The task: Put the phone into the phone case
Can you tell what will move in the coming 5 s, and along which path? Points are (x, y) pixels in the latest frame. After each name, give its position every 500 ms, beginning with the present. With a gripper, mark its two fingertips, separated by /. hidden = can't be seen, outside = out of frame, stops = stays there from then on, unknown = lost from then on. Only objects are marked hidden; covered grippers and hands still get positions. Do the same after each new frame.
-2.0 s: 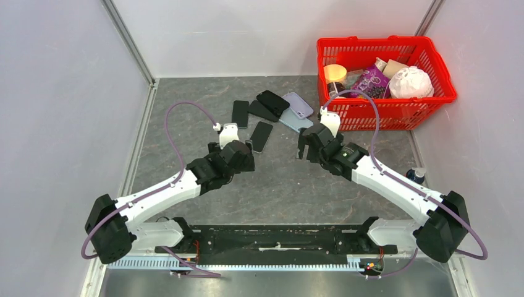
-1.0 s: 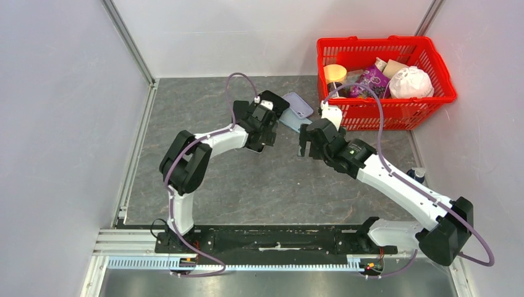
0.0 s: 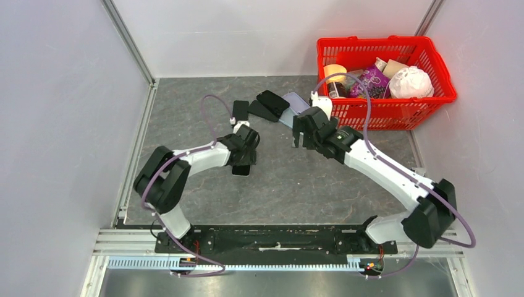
black phone with silver edge: (242, 159) (234, 170) stops
black phone case: (273, 103) (273, 103) (273, 103) (274, 108) (279, 123) (284, 138) (284, 156) (283, 166) stops
robot's left gripper: (234, 160)/(251, 160) (224, 169)/(244, 167) (221, 159)/(242, 155) (218, 158)/(238, 154) (214, 158)/(234, 153) (212, 161)/(232, 155) (218, 170)/(237, 165) (220, 173)/(238, 167) (226, 171)/(246, 169) (228, 170)/(245, 169) (230, 173)/(247, 171)
robot's right gripper: (297, 138)/(322, 139) (275, 119)/(293, 115) (269, 110)/(281, 106) (269, 112)/(276, 108) (274, 110)/(274, 110) (276, 127)/(276, 127) (278, 170)/(278, 170) (274, 177)/(277, 177) (267, 163)/(286, 163) (261, 147)/(277, 150) (251, 149)/(262, 153)

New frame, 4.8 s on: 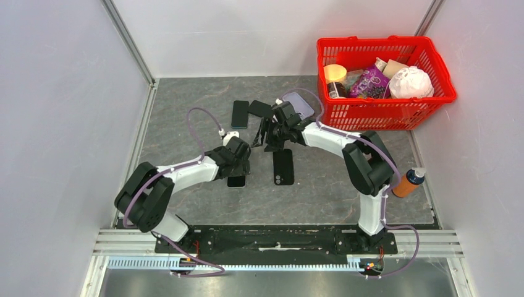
black phone with silver edge: (236, 170) (238, 173) (237, 171) (253, 164) (287, 156) (301, 160) (297, 163) (279, 166) (267, 169) (261, 179) (259, 181)
black phone case: (283, 167) (283, 167) (283, 167) (283, 167) (283, 167) (283, 167) (276, 171) (263, 178) (259, 182) stops
robot's left gripper: (229, 171)/(246, 170) (231, 173)/(248, 171) (232, 174)/(248, 170) (239, 160)/(255, 156) (252, 155)/(262, 153) (271, 163)/(278, 163) (270, 164)/(270, 164) (254, 171)/(254, 171) (245, 177)/(251, 176) (240, 176)/(242, 176) (247, 181)/(247, 181)
robot's right gripper: (253, 145)/(265, 149) (245, 156)/(254, 160) (243, 163)/(244, 163) (253, 157)/(253, 157) (292, 146)/(292, 146) (308, 151)/(308, 151) (304, 154)/(304, 154) (282, 155)/(282, 155) (270, 159)/(270, 159) (264, 169)/(264, 169) (262, 169)/(262, 169)

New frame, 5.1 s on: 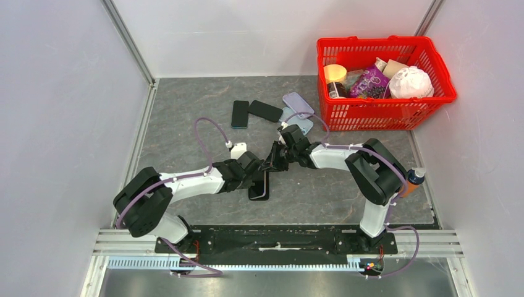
robot's left gripper: (247, 181)/(247, 181) (248, 181)/(248, 181) (250, 181)/(250, 181) (250, 181)/(250, 181) (250, 181)/(250, 181) (250, 181)/(250, 181) (252, 182)/(252, 182) (251, 189)/(251, 189) (256, 195)/(256, 195) stops
robot's right gripper: (262, 169)/(262, 169) (262, 169)/(268, 171) (264, 169)/(275, 171) (269, 174)/(280, 176) (269, 186)/(272, 187) (269, 188)/(269, 188) (268, 190)/(277, 189) (277, 194)/(284, 194) (275, 194)/(279, 194) stops

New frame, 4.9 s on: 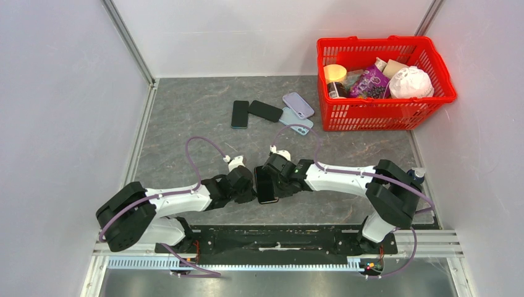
robot's left gripper: (256, 195)/(256, 195) (256, 195)/(256, 195) (250, 193)/(252, 193) (248, 183)/(256, 181) (252, 176)/(259, 175) (255, 174)/(260, 173) stops
robot's right gripper: (277, 197)/(277, 197) (261, 200)/(261, 200) (274, 191)/(277, 190) (275, 172)/(283, 172) (273, 172)/(274, 172) (273, 174)/(273, 174) (271, 171)/(275, 172) (269, 171)/(275, 171) (273, 169)/(280, 170) (273, 169)/(280, 170) (275, 170)/(275, 170)

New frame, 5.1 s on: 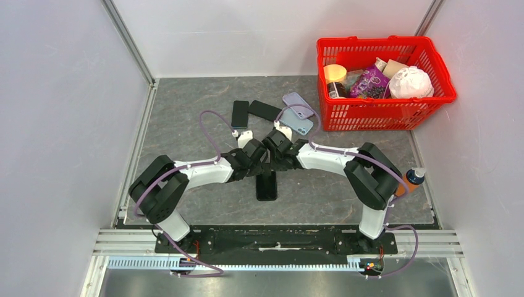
black phone with silver edge: (266, 181) (264, 185) (260, 190) (260, 190) (260, 190) (261, 191) (261, 191) (262, 191) (256, 183) (234, 172) (213, 161)
black phone case: (266, 181) (264, 185) (260, 190) (260, 190) (260, 190) (261, 191) (261, 191) (262, 191) (256, 183) (234, 172) (213, 161)
robot's left gripper: (256, 170)/(260, 169) (255, 172)/(262, 171) (251, 180)/(260, 179) (254, 184)/(258, 184) (246, 183)/(259, 183) (242, 191)/(262, 195) (250, 191)/(270, 198) (254, 188)/(272, 196) (248, 180)/(264, 181) (202, 169)/(217, 162) (193, 159)/(211, 151)
robot's right gripper: (274, 169)/(275, 169) (272, 172)/(279, 172) (270, 182)/(279, 183) (268, 190)/(272, 190) (268, 182)/(280, 183) (281, 158)/(302, 163) (286, 163)/(307, 168) (286, 165)/(307, 169) (288, 165)/(307, 168) (286, 168)/(306, 171) (286, 170)/(307, 171)

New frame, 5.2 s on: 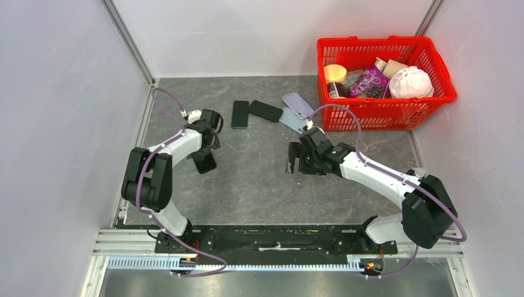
all-black phone: (265, 111) (265, 111) (265, 111) (265, 111) (265, 112) (266, 127) (267, 141) stops
light blue phone case: (296, 121) (296, 121) (296, 121) (296, 121) (294, 127) (281, 152) (270, 173) stops
robot's left gripper: (191, 155)/(209, 148) (238, 121)/(251, 118) (276, 131)/(286, 126) (282, 127)/(289, 123) (287, 124)/(287, 124) (272, 147)/(272, 147) (260, 167)/(260, 167) (251, 172)/(263, 171) (234, 174)/(245, 171) stops
robot's right gripper: (287, 170)/(308, 171) (301, 160)/(322, 164) (318, 155)/(340, 162) (322, 159)/(345, 166) (323, 161)/(345, 167) (316, 160)/(339, 166) (294, 152)/(316, 156) (274, 141)/(294, 143) (266, 144)/(285, 144) (259, 151)/(278, 147) (259, 153)/(278, 148)

